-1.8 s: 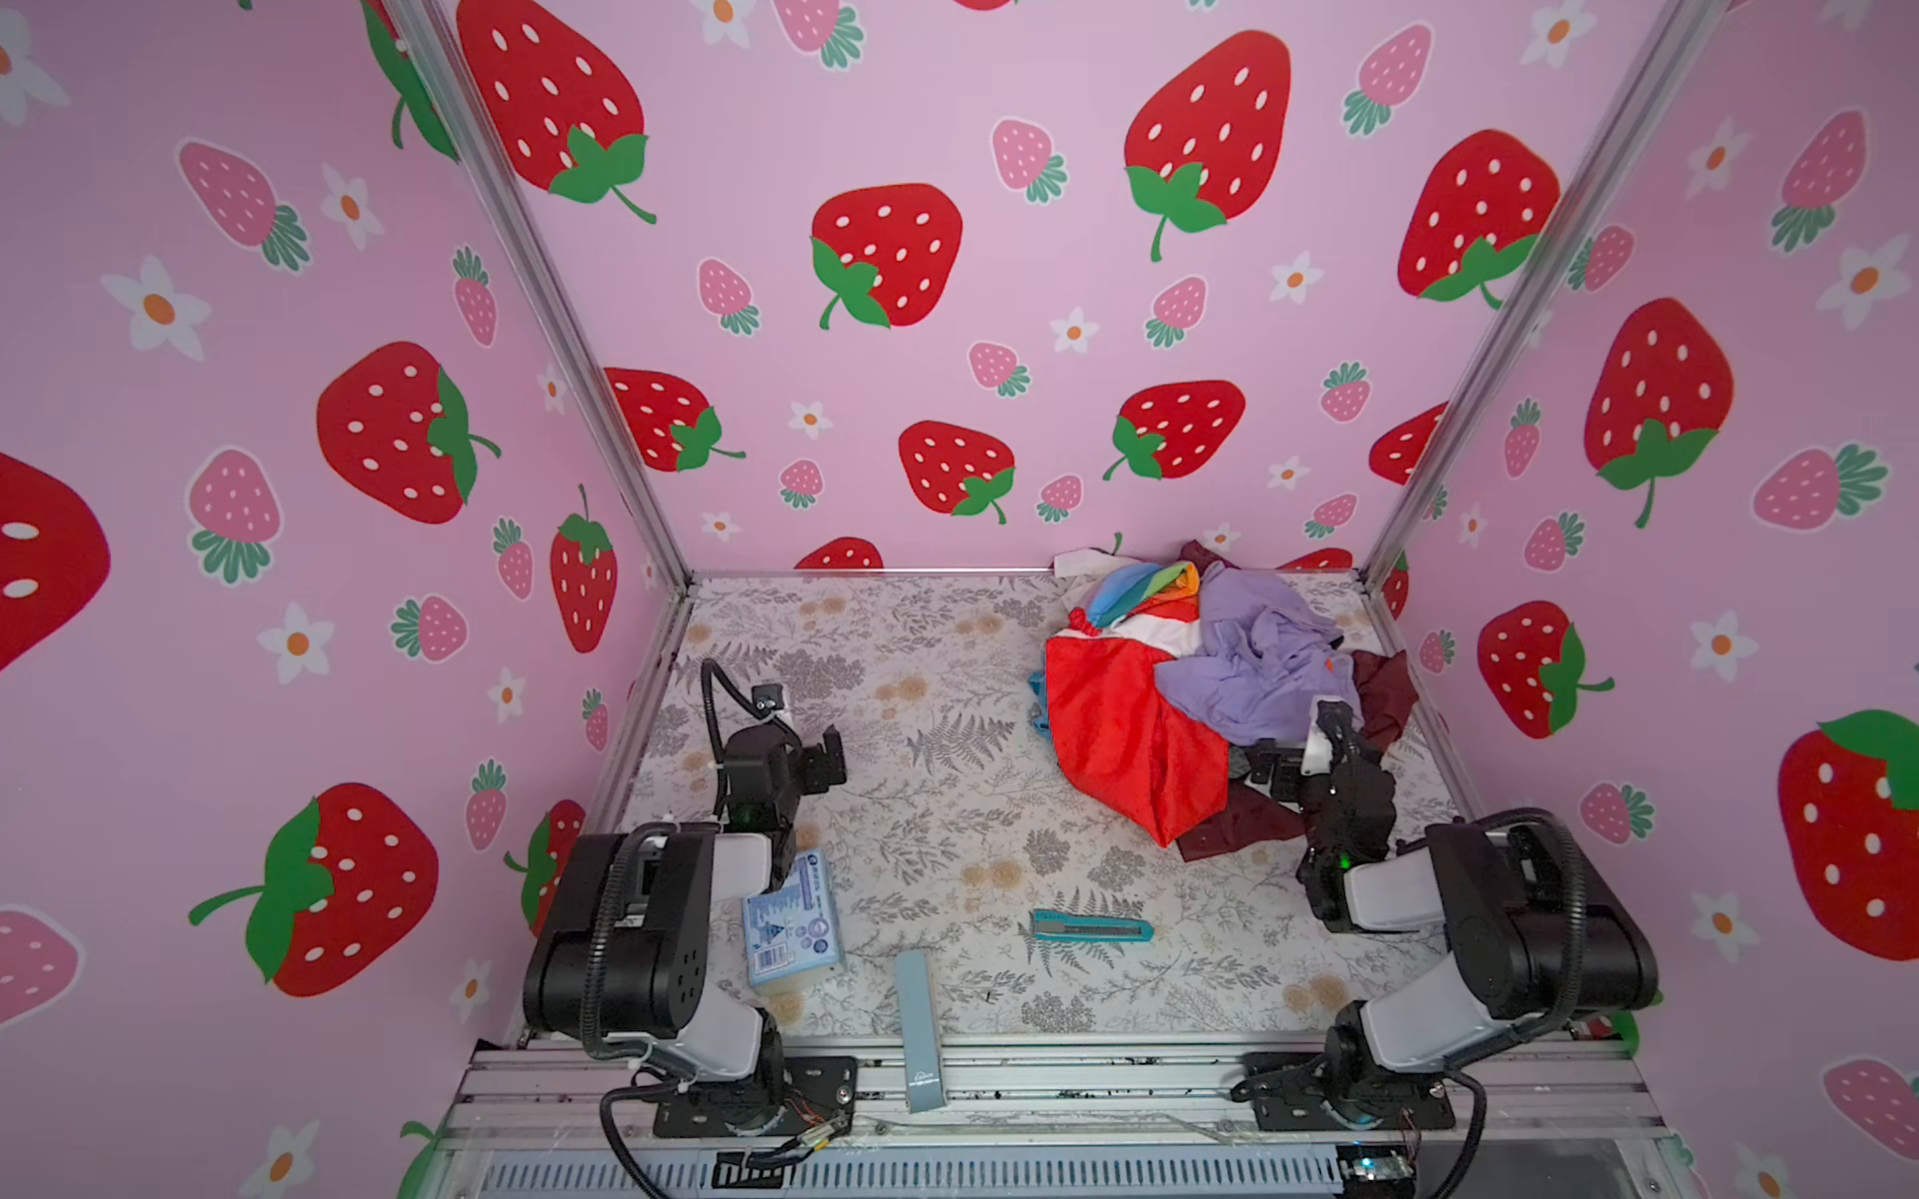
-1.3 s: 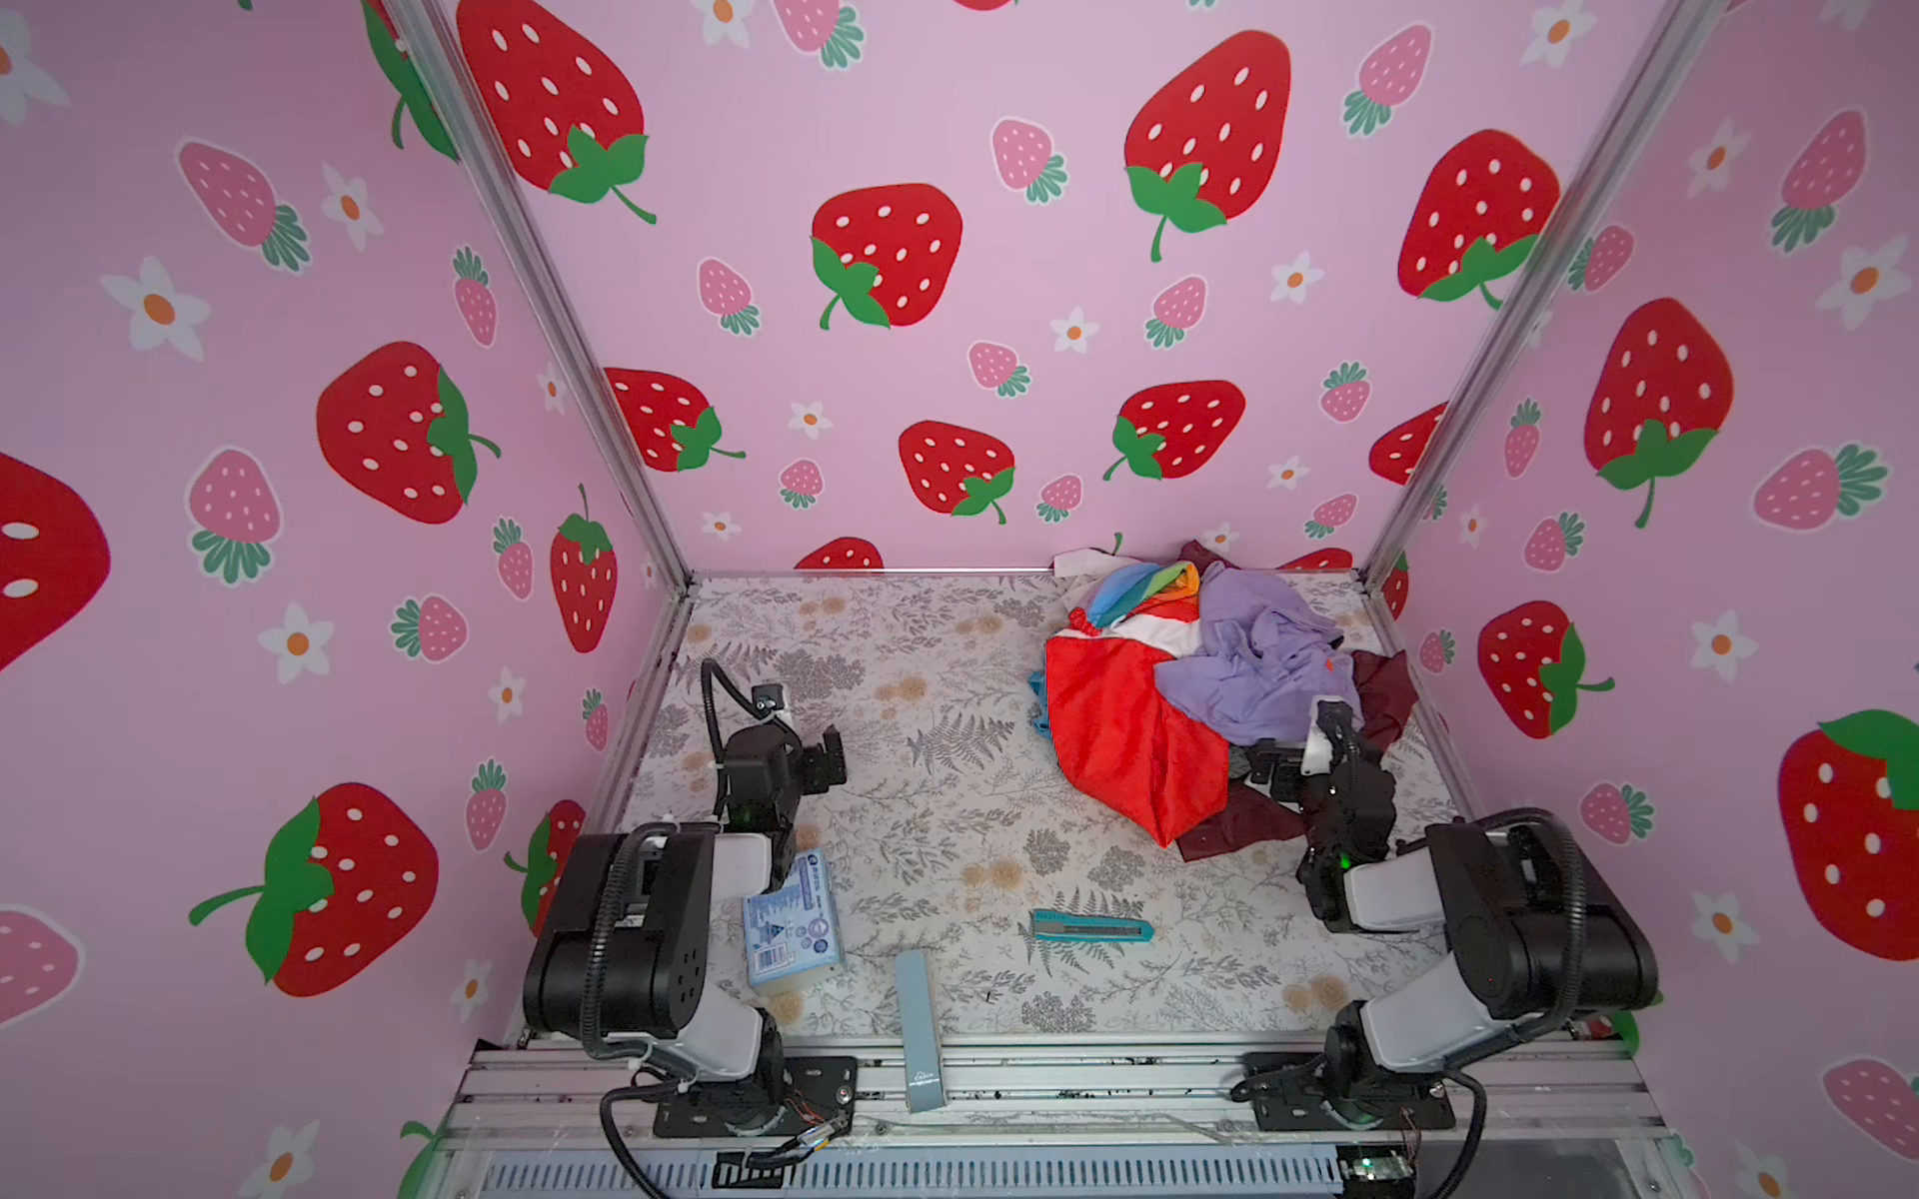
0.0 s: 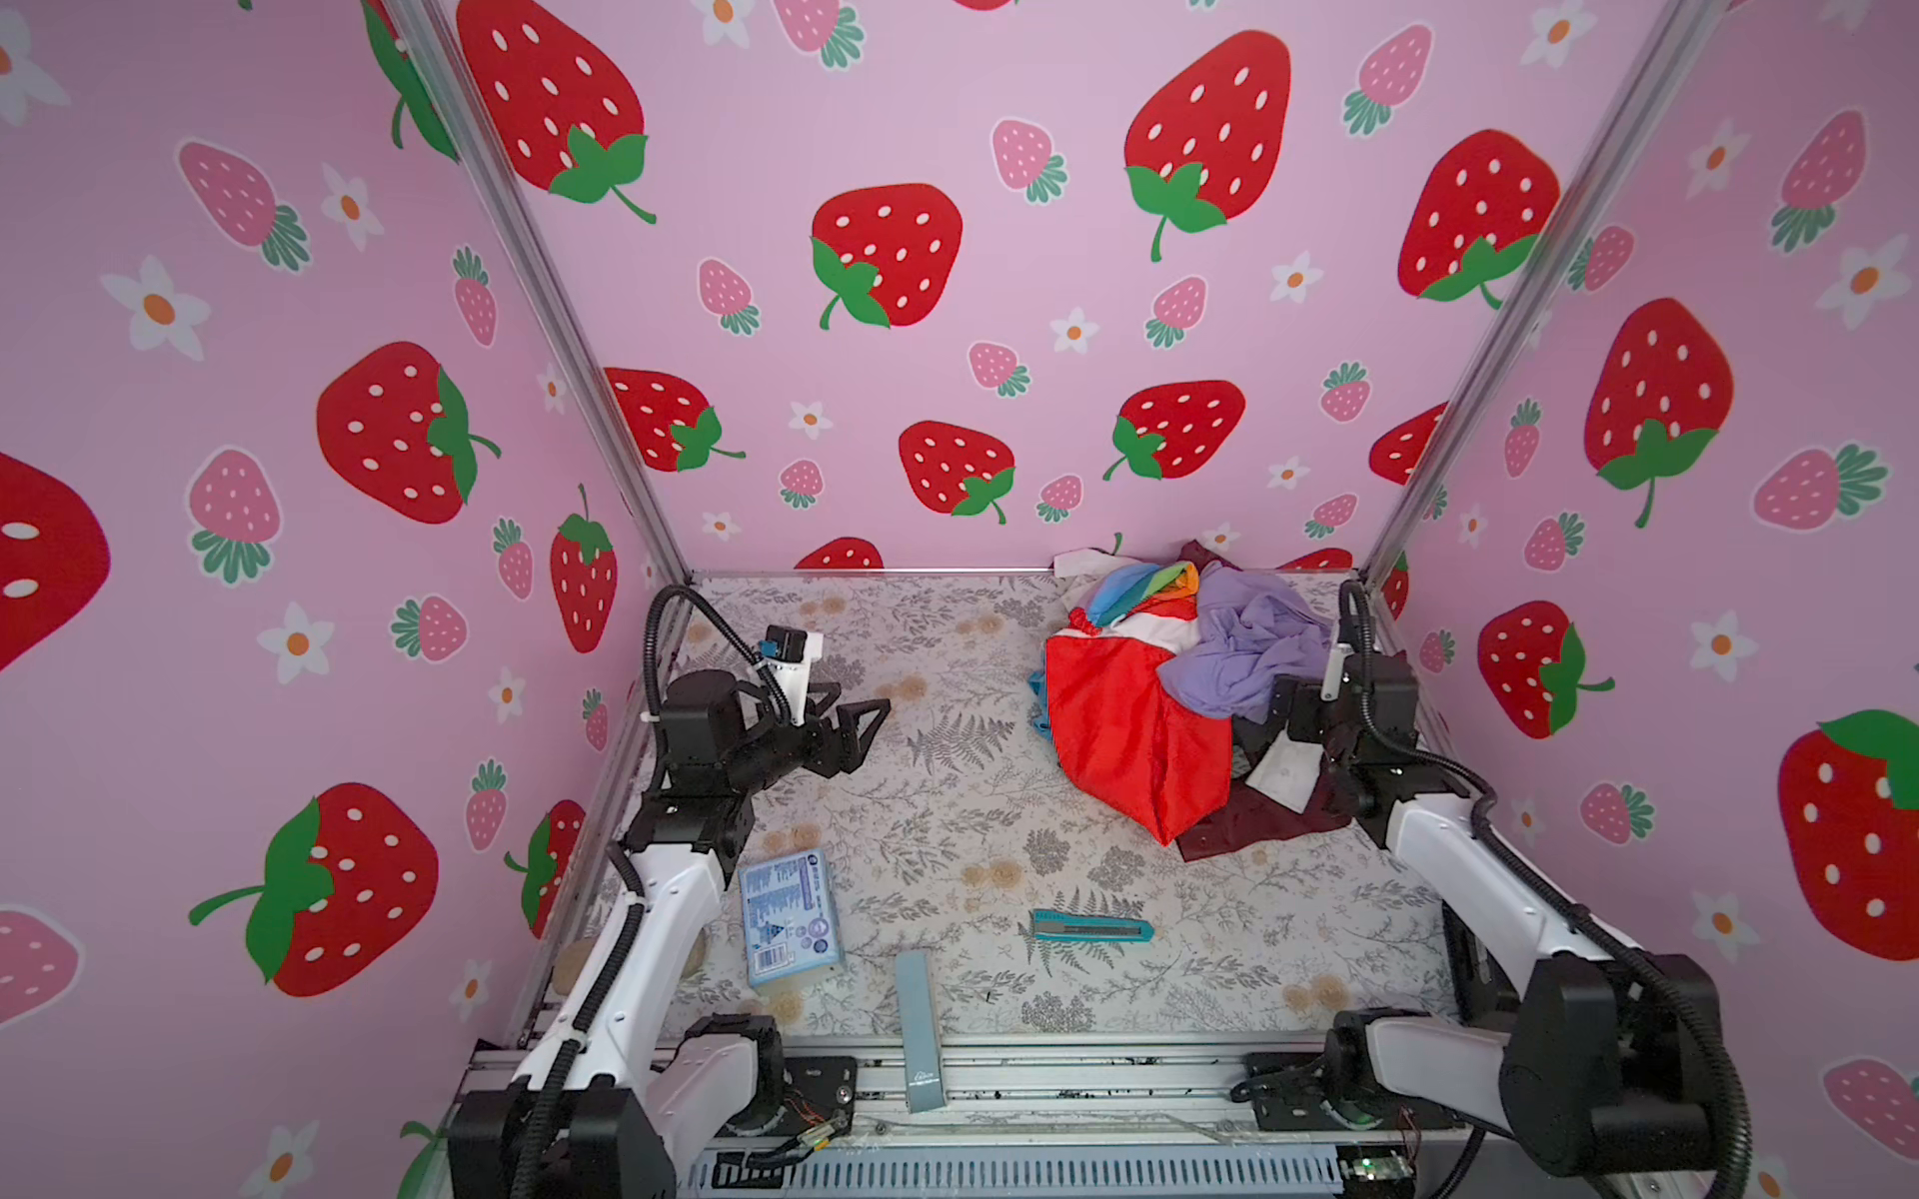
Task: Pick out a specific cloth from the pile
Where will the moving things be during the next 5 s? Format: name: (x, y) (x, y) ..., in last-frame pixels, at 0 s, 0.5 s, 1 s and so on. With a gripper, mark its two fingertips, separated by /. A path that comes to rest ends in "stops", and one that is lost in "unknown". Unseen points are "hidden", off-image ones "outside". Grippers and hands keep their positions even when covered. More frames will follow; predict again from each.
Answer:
rainbow and red cloth: (1133, 695) (1133, 695) (1133, 695) (1133, 695) (1133, 695) (1133, 700) (1139, 691) (1151, 667) (1146, 637) (1132, 596) (1124, 556)
left gripper: (888, 701)/(867, 743) (883, 701)/(920, 726) (890, 705)/(923, 719) stops
right gripper: (1268, 719)/(1280, 680) (1268, 715)/(1280, 670) (1229, 702)/(1237, 657) (1143, 667)/(1142, 623) (1100, 638)/(1096, 599) (1097, 640)/(1089, 602) (1120, 622)/(1113, 582) (1152, 576)/(1149, 534) (1154, 545)/(1153, 502) (1157, 495)/(1160, 449) (1162, 435)/(1168, 384)

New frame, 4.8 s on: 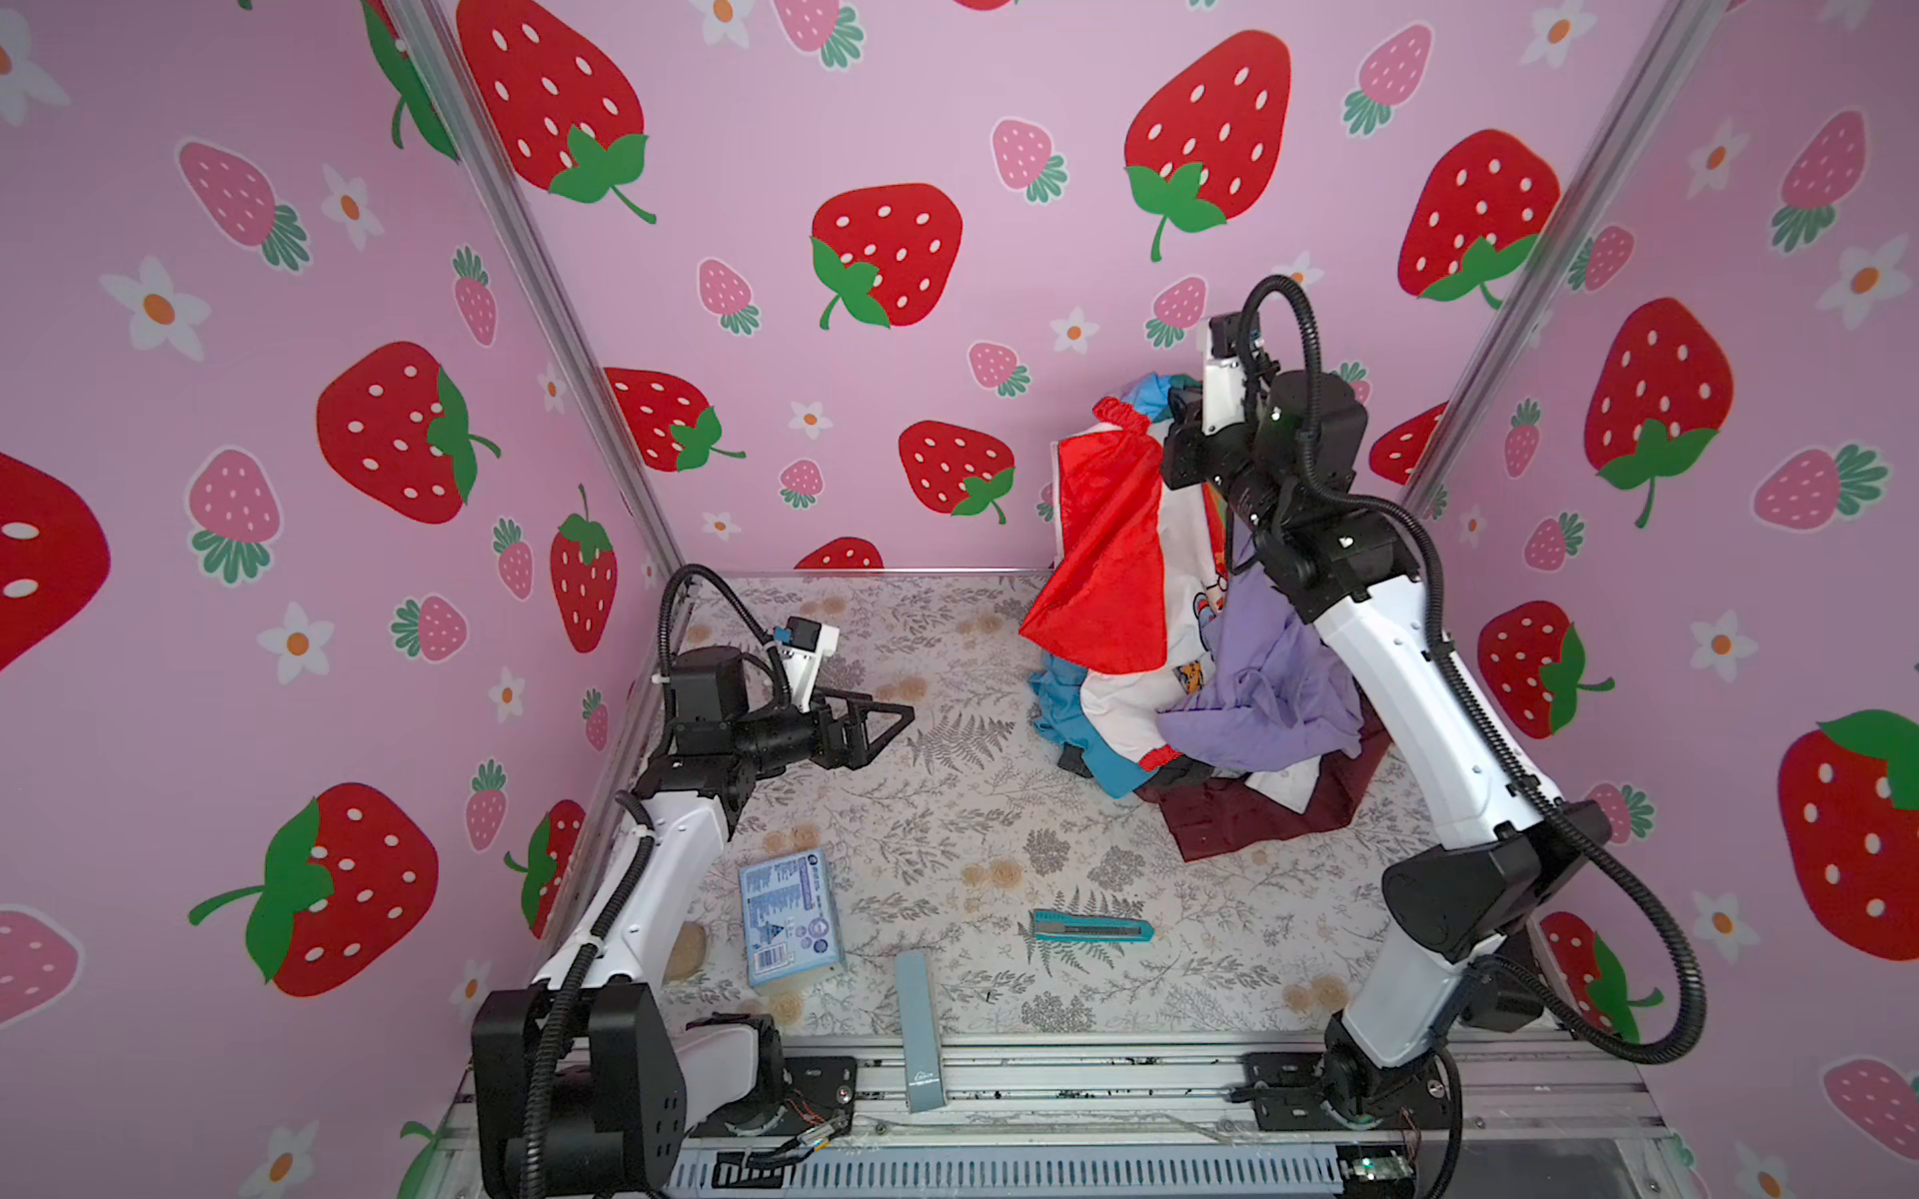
rainbow and red cloth: (1127, 567) (1118, 540) (1100, 515) (1063, 489) (1015, 505) (906, 554) (875, 630) (892, 707) (883, 707) (869, 701) (855, 686)
lavender cloth: (1265, 680) (1261, 693) (1253, 737) (1243, 735) (1235, 731) (1230, 726) (1229, 725) (1229, 725) (1229, 725) (1226, 719) (1229, 707)
left gripper: (873, 698)/(915, 710) (869, 695)/(912, 707) (867, 695)/(912, 707) (859, 694)/(906, 710) (849, 696)/(901, 714) (839, 698)/(895, 716) stops
right gripper: (1166, 459)/(1172, 408) (1152, 397)/(1157, 351) (1124, 330)/(1127, 309) (1094, 288)/(1102, 274) (1033, 304)/(1042, 292) (904, 383)/(916, 371) (887, 483)/(899, 471) (906, 633)/(918, 621) (907, 715)/(922, 703) (897, 728)/(908, 713) (873, 707)/(891, 692)

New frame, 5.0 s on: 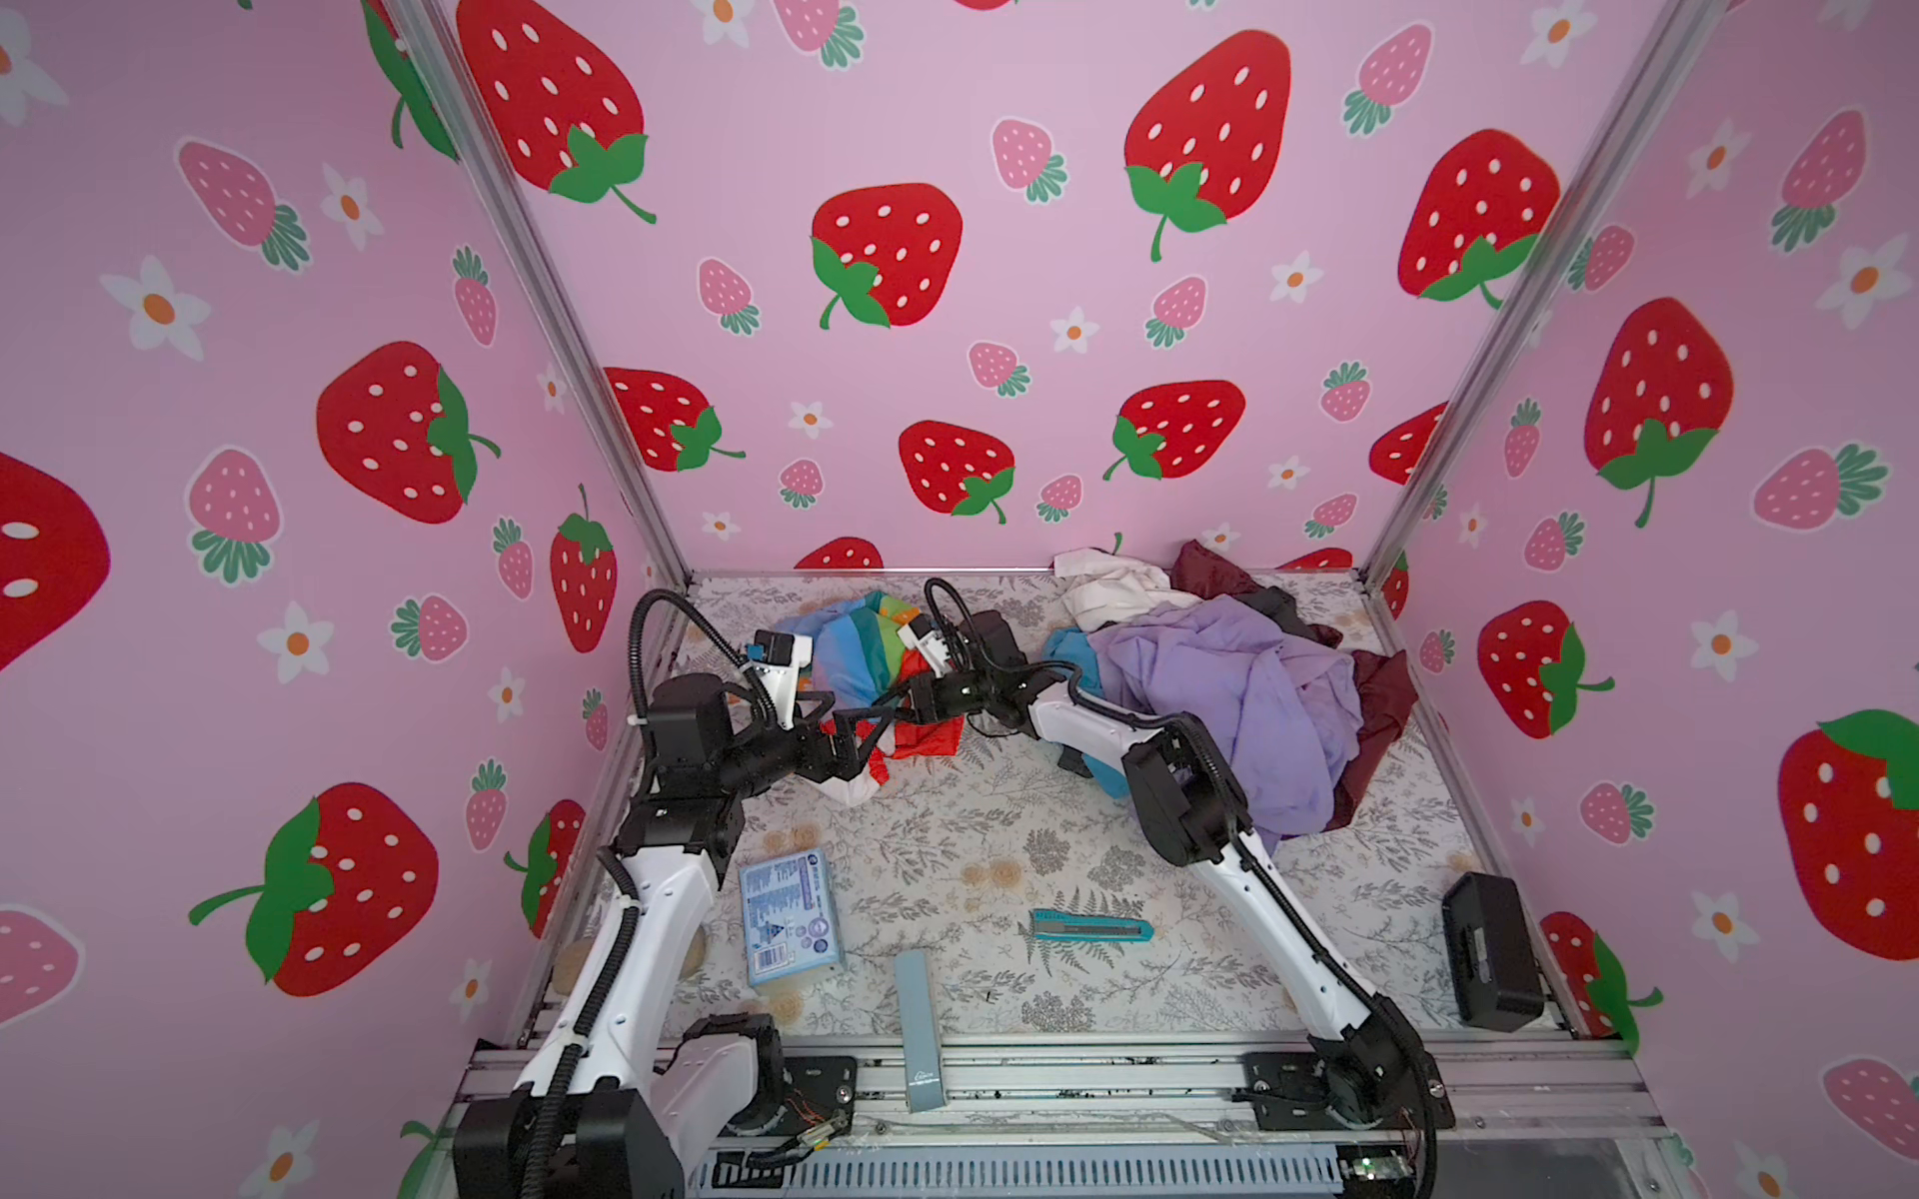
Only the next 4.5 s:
left gripper: (834, 695)/(891, 713) (833, 696)/(888, 710) (831, 687)/(890, 699) (822, 677)/(840, 686) (802, 725)/(817, 762) (815, 748)/(830, 790) (828, 744)/(839, 788) stops
right gripper: (873, 707)/(891, 692) (886, 708)/(913, 701) (955, 691)/(999, 710) (1157, 623)/(1181, 665) (1242, 742)/(1252, 713) (1247, 777)/(1259, 742) stops

